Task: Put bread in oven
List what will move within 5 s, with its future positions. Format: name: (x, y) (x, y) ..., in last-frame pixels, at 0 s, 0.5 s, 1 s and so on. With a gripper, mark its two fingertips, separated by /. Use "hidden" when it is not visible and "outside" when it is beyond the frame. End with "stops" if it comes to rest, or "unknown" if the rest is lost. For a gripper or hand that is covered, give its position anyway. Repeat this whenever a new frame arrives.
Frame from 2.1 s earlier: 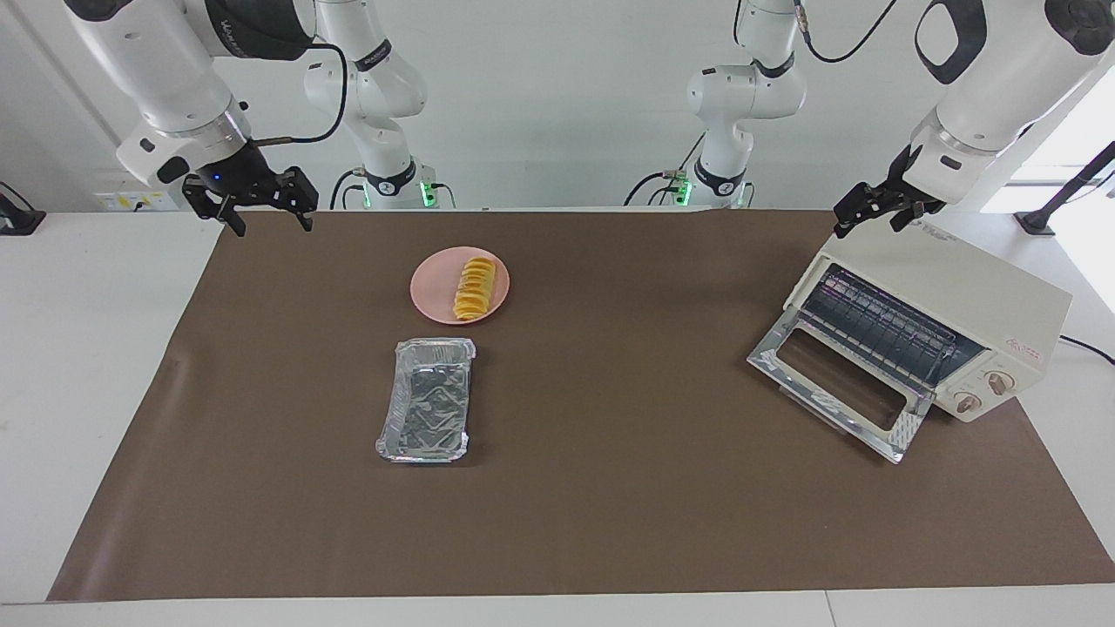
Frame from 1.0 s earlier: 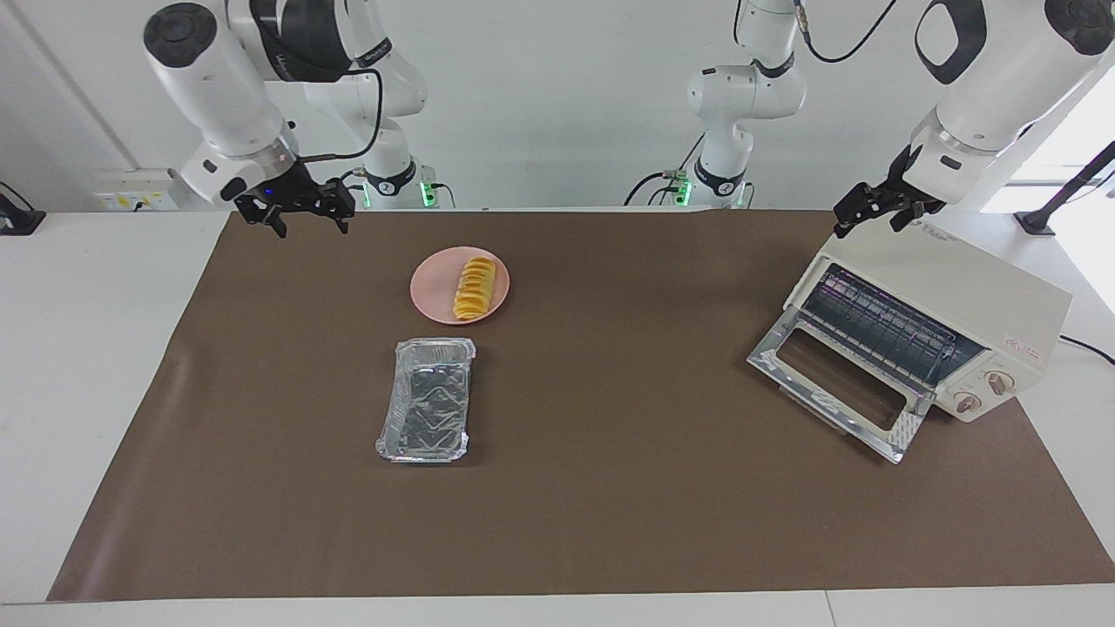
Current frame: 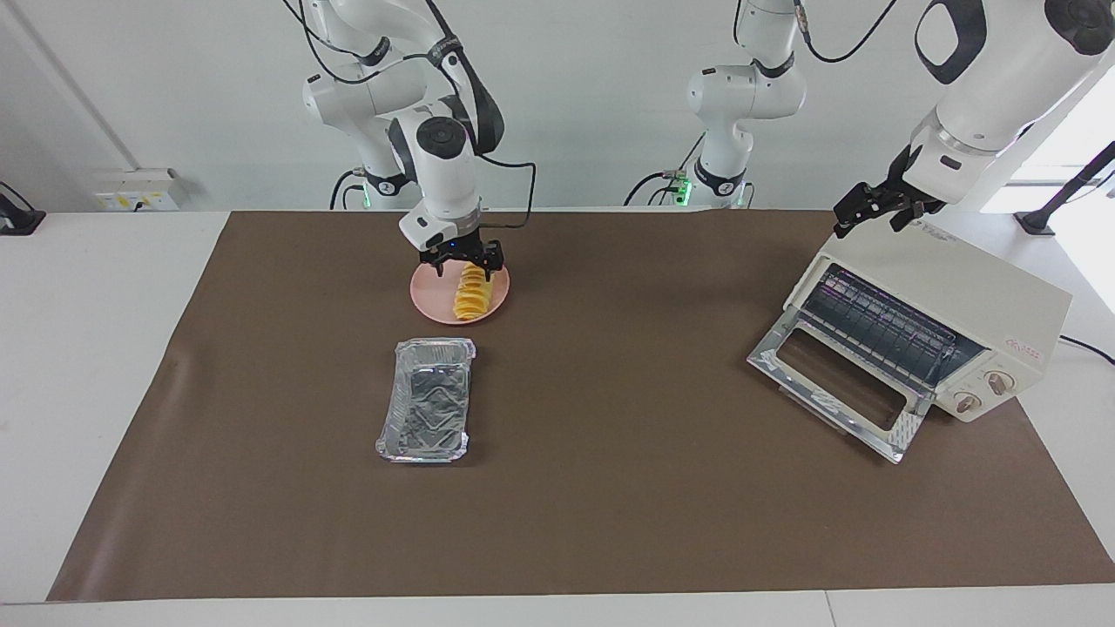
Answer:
yellow ridged bread: (474, 289) (474, 289) (469, 289) (466, 288) (435, 312) (432, 364) (419, 398) (425, 409) stops
robot's right gripper: (442, 274)/(485, 278) (446, 291)/(488, 295) (461, 297)/(476, 298) (465, 296)/(470, 296) (431, 320)/(436, 320) (425, 373)/(431, 373) (410, 407)/(416, 407) (418, 418)/(424, 417) (414, 415)/(442, 413) (390, 400)/(441, 397) (365, 402)/(416, 397)

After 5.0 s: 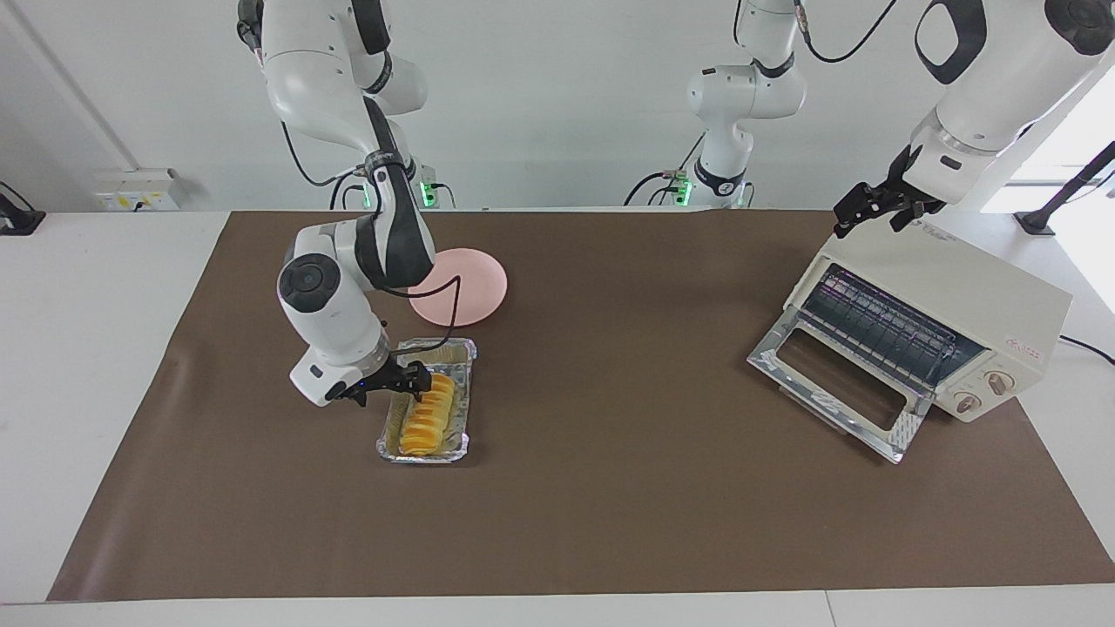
yellow ridged bread: (427, 415) (425, 413) (424, 410) (436, 403) (553, 361) (614, 346) (625, 351) (615, 355) stops
foil tray: (429, 401) (427, 399) (426, 396) (441, 389) (562, 348) (623, 333) (633, 339) (622, 345) stops
robot's left gripper: (843, 233)/(896, 226) (843, 233)/(896, 226) (843, 233)/(896, 226) (843, 233)/(896, 226) (843, 233)/(896, 226) (843, 233)/(896, 226) (843, 233)/(896, 226) (842, 233)/(895, 226) (786, 251)/(841, 244) (651, 321)/(704, 318) (576, 348)/(623, 347)
robot's right gripper: (365, 401)/(416, 397) (372, 403)/(407, 399) (390, 402)/(391, 401) (399, 392)/(399, 391) (520, 345)/(521, 345) (609, 323)/(609, 323) (589, 345)/(589, 345) (578, 342)/(599, 342) (523, 330)/(573, 333) (381, 304)/(436, 300) (302, 278)/(361, 270)

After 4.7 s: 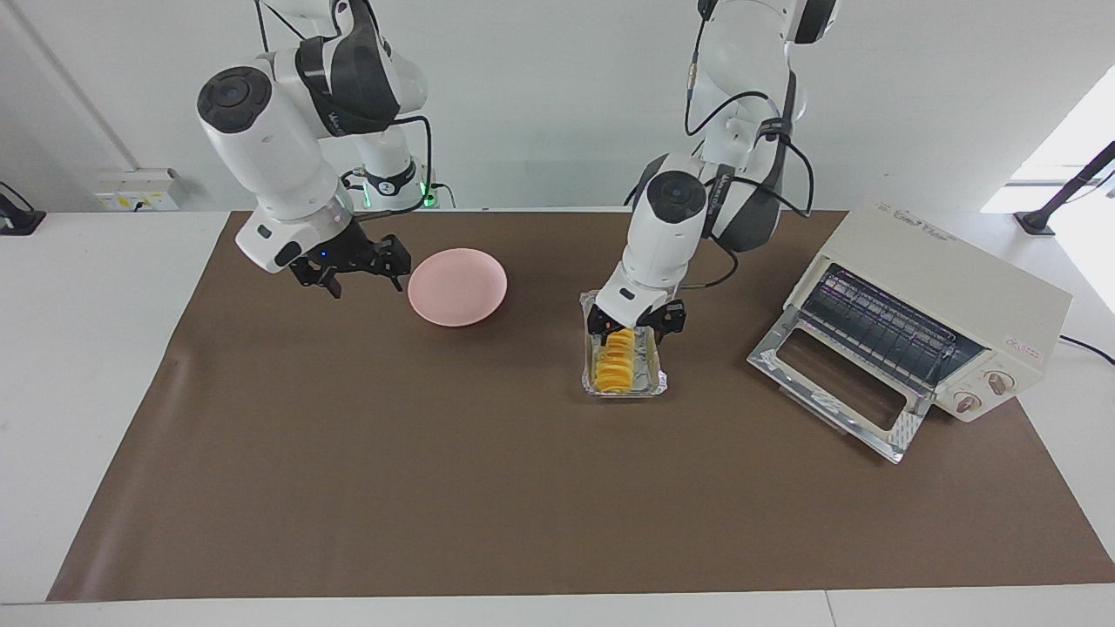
yellow ridged bread: (615, 355) (615, 355) (614, 354) (658, 362) (777, 376) (897, 367) (896, 359) (887, 343) (894, 341) stops
foil tray: (622, 345) (622, 345) (623, 344) (665, 352) (777, 365) (894, 357) (895, 350) (883, 340) (891, 337) stops
robot's left gripper: (607, 343)/(656, 342) (564, 346)/(610, 344) (557, 338)/(585, 335) (613, 347)/(614, 347) (743, 379)/(743, 378) (861, 371)/(862, 370) (859, 356)/(860, 356) (850, 349)/(850, 348) (860, 350)/(861, 350) (869, 347)/(870, 346) (861, 369)/(886, 343)
robot's right gripper: (340, 293)/(398, 286) (289, 262)/(348, 254) (271, 254)/(331, 248) stops

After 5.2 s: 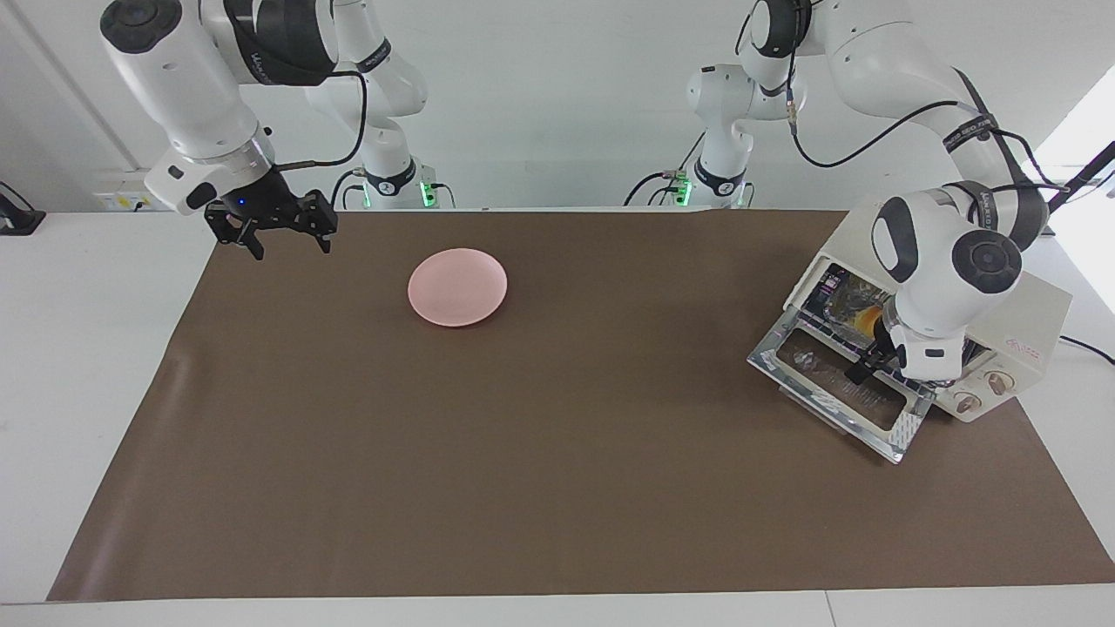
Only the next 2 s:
robot's left gripper: (859, 376)/(893, 343) (868, 322)/(915, 297) (863, 220)/(920, 208) (846, 209)/(901, 200) (841, 225)/(895, 217)

